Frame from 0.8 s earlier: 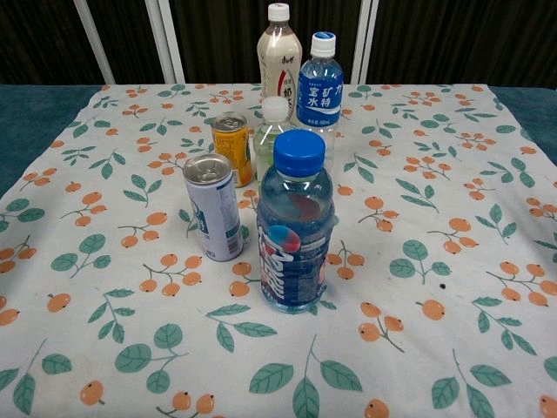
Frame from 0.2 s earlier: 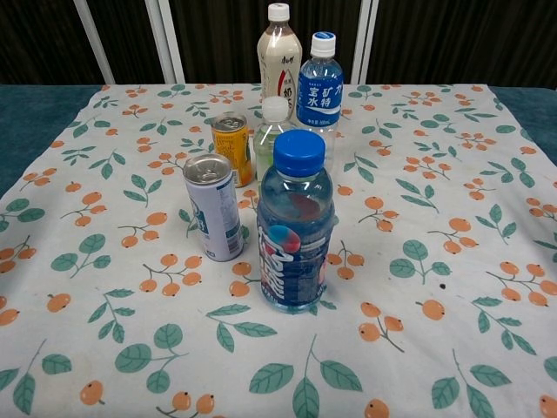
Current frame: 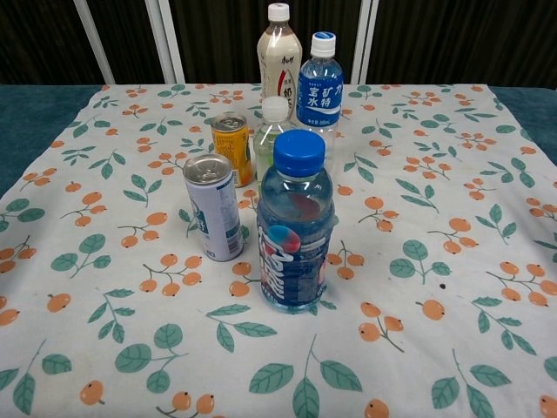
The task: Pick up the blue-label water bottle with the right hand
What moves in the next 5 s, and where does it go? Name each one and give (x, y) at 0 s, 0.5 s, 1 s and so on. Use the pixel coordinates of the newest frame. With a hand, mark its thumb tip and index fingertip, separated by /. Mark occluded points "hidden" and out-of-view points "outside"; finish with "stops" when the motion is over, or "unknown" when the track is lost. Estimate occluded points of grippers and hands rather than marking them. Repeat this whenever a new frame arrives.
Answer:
clear water bottle with blue label and white cap: (319, 105) (319, 105) (319, 105) (319, 105) (319, 105) (319, 105) (319, 105) (321, 104) (327, 102) (365, 76) (464, 3)
right robot hand: outside outside outside (479, 165)/(472, 90) (399, 142)/(409, 88) (356, 135)/(366, 87) (326, 130)/(336, 81) (311, 126)/(322, 82) (315, 123)/(323, 85) (352, 93)/(364, 56) (461, 5)/(474, 0)

